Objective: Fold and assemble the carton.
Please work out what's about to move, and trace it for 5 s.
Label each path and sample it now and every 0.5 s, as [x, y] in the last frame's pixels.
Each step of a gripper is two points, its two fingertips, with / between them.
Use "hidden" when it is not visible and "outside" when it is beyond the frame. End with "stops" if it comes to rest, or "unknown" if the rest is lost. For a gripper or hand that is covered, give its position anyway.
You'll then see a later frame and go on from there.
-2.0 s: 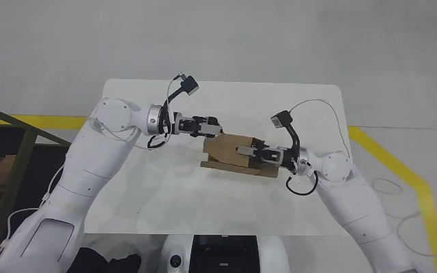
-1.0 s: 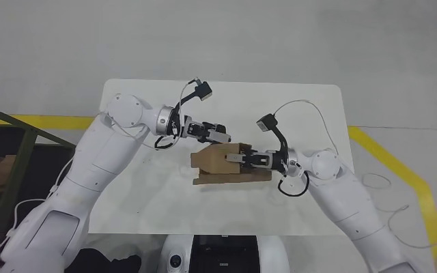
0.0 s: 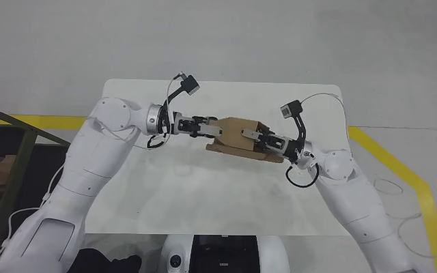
brown cardboard carton: [243, 139] [246, 137] [246, 133] [250, 125] [249, 127] [247, 131] [246, 133] [248, 128] [249, 126] [249, 124] [249, 121]
robot's left gripper: [218, 128]/[220, 132] [213, 123]/[215, 132] [222, 128]/[226, 137] [226, 136]/[228, 149] [231, 144]/[235, 157] [215, 129]/[211, 141] [213, 123]/[211, 128] [221, 132]/[220, 140] [227, 140]/[226, 150] [230, 141]/[230, 149] [230, 141]/[230, 149]
robot's right gripper: [242, 131]/[242, 131] [247, 126]/[247, 126] [244, 124]/[244, 124] [254, 110]/[254, 110] [253, 112]/[253, 112] [253, 114]/[253, 114] [245, 123]/[245, 123] [249, 115]/[249, 115] [251, 113]/[251, 113] [246, 118]/[246, 118] [243, 120]/[243, 120]

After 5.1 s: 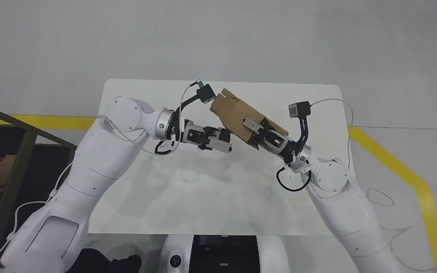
brown cardboard carton: [249, 121] [247, 121] [252, 130] [255, 139] [256, 144] [256, 144] [254, 146] [249, 150] [244, 156] [242, 158] [251, 146]
robot's left gripper: [230, 141]/[230, 150] [229, 142]/[230, 150] [219, 139]/[218, 145] [201, 136]/[197, 136] [201, 138]/[196, 136] [206, 141]/[201, 136] [215, 148]/[214, 137] [225, 139]/[228, 126] [227, 136]/[233, 126] [228, 134]/[233, 123] [214, 118]/[216, 114]
robot's right gripper: [243, 120]/[243, 120] [240, 123]/[240, 123] [249, 121]/[249, 121] [253, 139]/[253, 139] [252, 140]/[252, 140] [251, 140]/[251, 140] [249, 141]/[249, 141] [244, 146]/[244, 146] [235, 158]/[235, 158] [234, 156]/[234, 156] [247, 142]/[247, 142]

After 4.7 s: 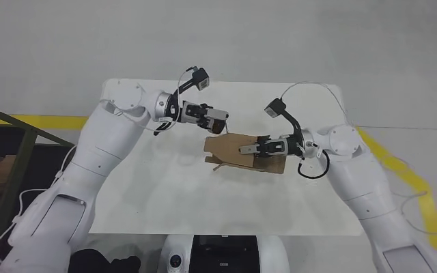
brown cardboard carton: [244, 153] [256, 142] [264, 139] [264, 139] [264, 139] [264, 139] [263, 139] [264, 141] [268, 148] [265, 149] [265, 149]
robot's left gripper: [224, 126]/[227, 116] [206, 114]/[208, 116] [202, 112]/[206, 118] [206, 101]/[203, 115] [195, 78]/[196, 105] [200, 83]/[208, 120] [199, 81]/[208, 120] [205, 100]/[212, 138] [221, 120]/[220, 160] [230, 134]/[224, 174] [238, 141]/[229, 182]
robot's right gripper: [239, 150]/[239, 150] [254, 137]/[254, 137] [262, 132]/[262, 132] [262, 132]/[262, 132] [262, 132]/[262, 132] [262, 132]/[262, 132] [262, 132]/[262, 132] [263, 133]/[262, 133] [265, 143]/[265, 143] [262, 144]/[262, 144] [261, 144]/[261, 144]

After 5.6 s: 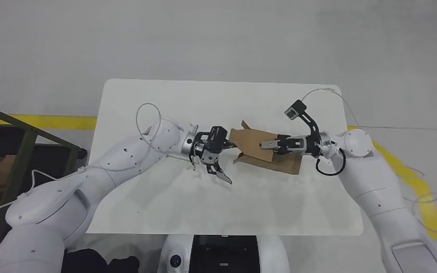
brown cardboard carton: [264, 150] [262, 151] [263, 152] [263, 153] [263, 154] [262, 155] [263, 156] [262, 158] stops
robot's left gripper: [244, 143]/[230, 185] [247, 139]/[234, 182] [246, 138]/[234, 180] [246, 142]/[238, 173] [247, 145]/[238, 176] [248, 147]/[241, 170] [245, 148]/[239, 171] [244, 148]/[240, 165] [242, 144]/[239, 158] [246, 148]/[243, 160] [248, 152]/[245, 166]
robot's right gripper: [259, 145]/[259, 145] [258, 147]/[258, 147] [258, 148]/[258, 148] [258, 150]/[258, 150] [258, 152]/[258, 152] [256, 154]/[256, 154] stops

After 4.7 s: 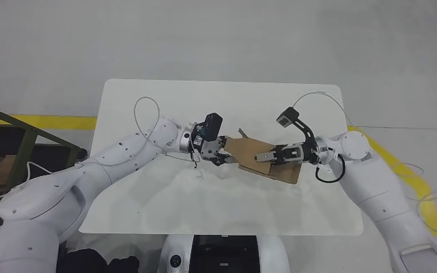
robot's left gripper: [247, 151]/[244, 163] [248, 153]/[245, 167] [235, 129]/[233, 148] [220, 101]/[220, 139] [227, 100]/[231, 131] [235, 111]/[238, 142] [234, 117]/[235, 151] [239, 122]/[238, 158] [240, 121]/[239, 157] [241, 121]/[240, 157] [230, 113]/[231, 148]
robot's right gripper: [255, 158]/[255, 158] [255, 156]/[255, 156] [257, 155]/[257, 155] [253, 162]/[253, 162] [247, 170]/[247, 170] [250, 165]/[250, 165] [252, 163]/[252, 163] [251, 164]/[251, 164] [248, 167]/[248, 167] [247, 166]/[247, 166] [256, 155]/[256, 155]

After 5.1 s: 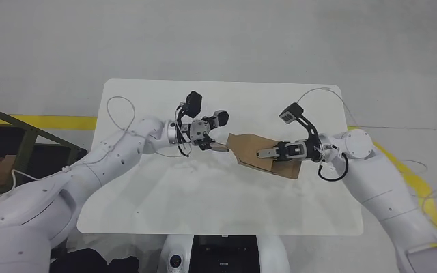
robot's left gripper: [228, 115]/[228, 151] [234, 123]/[231, 161] [239, 123]/[236, 162] [243, 125]/[240, 164] [230, 114]/[230, 152] [221, 104]/[222, 146] [221, 95]/[230, 133] [223, 98]/[231, 137] [227, 105]/[234, 147] [232, 111]/[235, 155] [235, 110]/[237, 155]
robot's right gripper: [257, 154]/[257, 154] [254, 154]/[254, 154] [251, 159]/[251, 159] [251, 159]/[251, 159] [259, 148]/[259, 148] [255, 142]/[255, 142] [251, 148]/[251, 148] [253, 153]/[253, 153] [251, 157]/[251, 157] [250, 158]/[250, 158] [246, 160]/[246, 160]

